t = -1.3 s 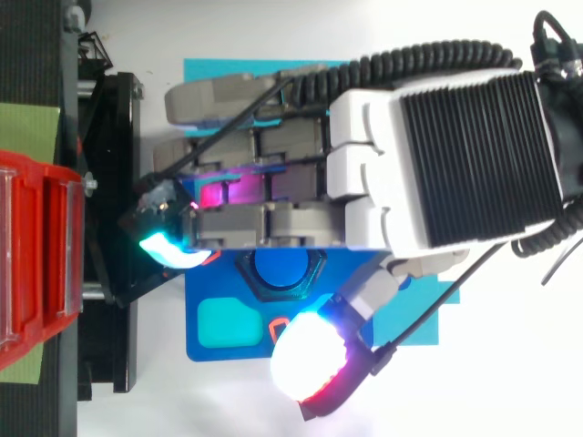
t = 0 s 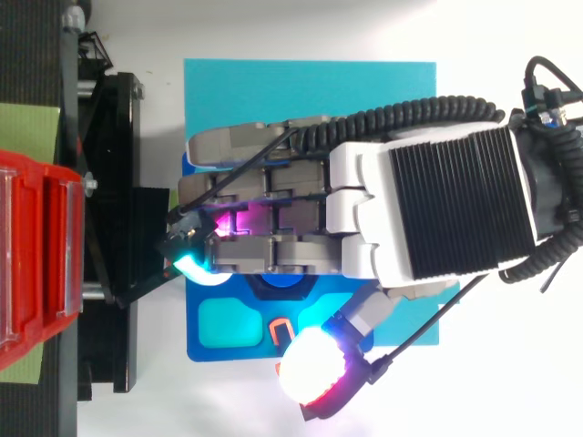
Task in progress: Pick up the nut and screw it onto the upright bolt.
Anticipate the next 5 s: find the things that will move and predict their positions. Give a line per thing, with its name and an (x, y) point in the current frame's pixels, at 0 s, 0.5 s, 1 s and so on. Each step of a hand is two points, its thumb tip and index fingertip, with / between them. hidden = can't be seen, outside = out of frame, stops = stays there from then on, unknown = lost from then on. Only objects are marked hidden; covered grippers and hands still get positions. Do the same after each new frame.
five-fingered robot hand: (299, 377)/(189, 264) (302, 348)/(214, 242) (305, 320)/(238, 220) (309, 291)/(262, 198) (313, 280)/(266, 188) (315, 299)/(226, 187) (304, 358)/(182, 239) (305, 374)/(179, 260) (310, 378)/(185, 269) (314, 375)/(189, 273) (317, 366)/(195, 269)

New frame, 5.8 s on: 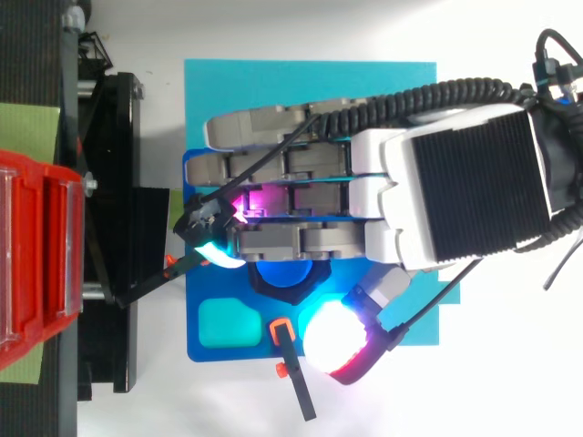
five-fingered robot hand: (322, 347)/(213, 250) (331, 310)/(247, 218) (340, 282)/(268, 189) (335, 289)/(248, 184) (318, 325)/(211, 213) (310, 348)/(200, 234) (309, 362)/(207, 250) (312, 346)/(220, 237) (317, 299)/(256, 201) (322, 280)/(241, 178) (318, 316)/(203, 202)

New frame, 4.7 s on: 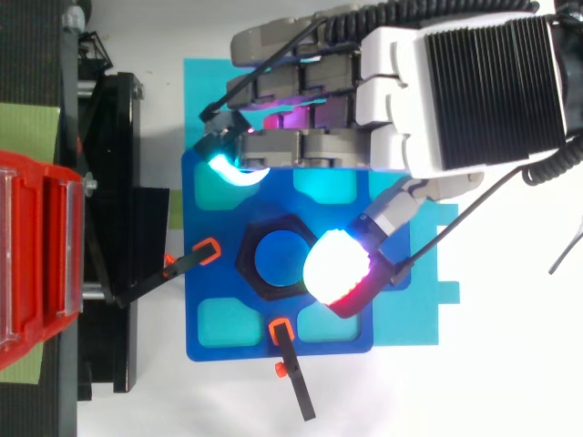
five-fingered robot hand: (323, 277)/(229, 169) (314, 338)/(193, 222) (303, 367)/(184, 252) (289, 340)/(182, 238) (289, 343)/(182, 242) (289, 346)/(182, 245) (295, 350)/(191, 250) (304, 349)/(205, 253) (304, 344)/(204, 247) (303, 337)/(208, 239) (304, 327)/(221, 229)

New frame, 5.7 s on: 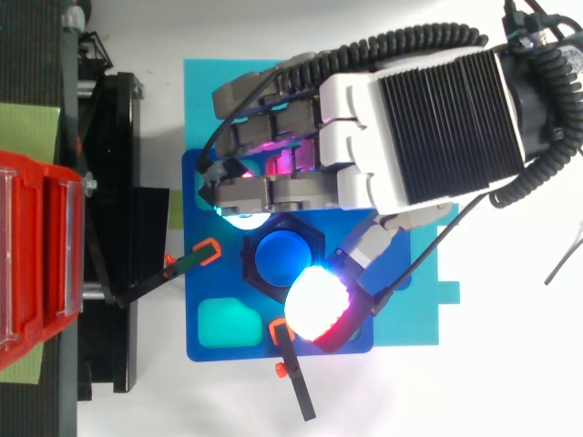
five-fingered robot hand: (304, 313)/(239, 216) (308, 297)/(242, 202) (309, 313)/(216, 212) (308, 339)/(196, 234) (307, 350)/(201, 247) (311, 339)/(216, 239) (314, 318)/(236, 221) (314, 294)/(250, 201) (313, 286)/(235, 185) (308, 319)/(183, 208) (304, 345)/(185, 241)

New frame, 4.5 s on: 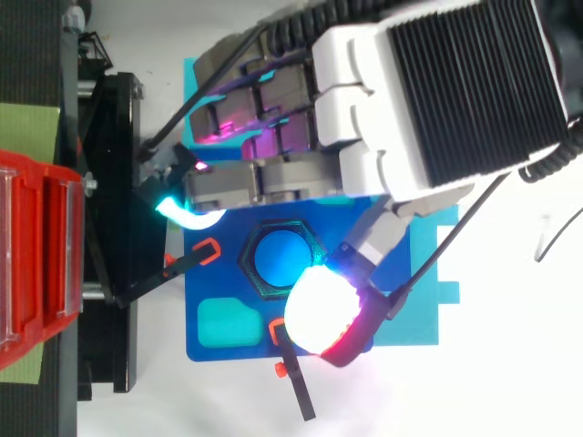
five-fingered robot hand: (307, 322)/(179, 211) (304, 346)/(185, 243) (304, 349)/(195, 249) (308, 343)/(207, 243) (311, 336)/(219, 237) (315, 312)/(236, 216) (319, 279)/(256, 189) (312, 276)/(223, 171) (307, 317)/(200, 213) (303, 361)/(182, 259) (306, 344)/(203, 244)

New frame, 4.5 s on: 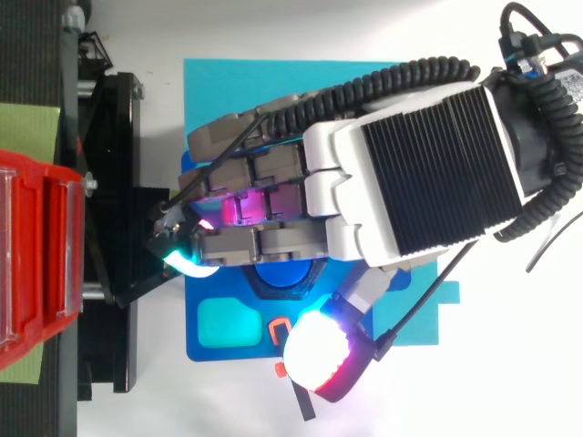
five-fingered robot hand: (302, 362)/(180, 260) (306, 345)/(202, 245) (309, 328)/(223, 231) (313, 297)/(249, 207) (316, 277)/(251, 181) (314, 298)/(222, 195) (312, 322)/(203, 217) (312, 336)/(210, 234) (312, 335)/(217, 234) (314, 325)/(223, 225) (318, 312)/(230, 215)

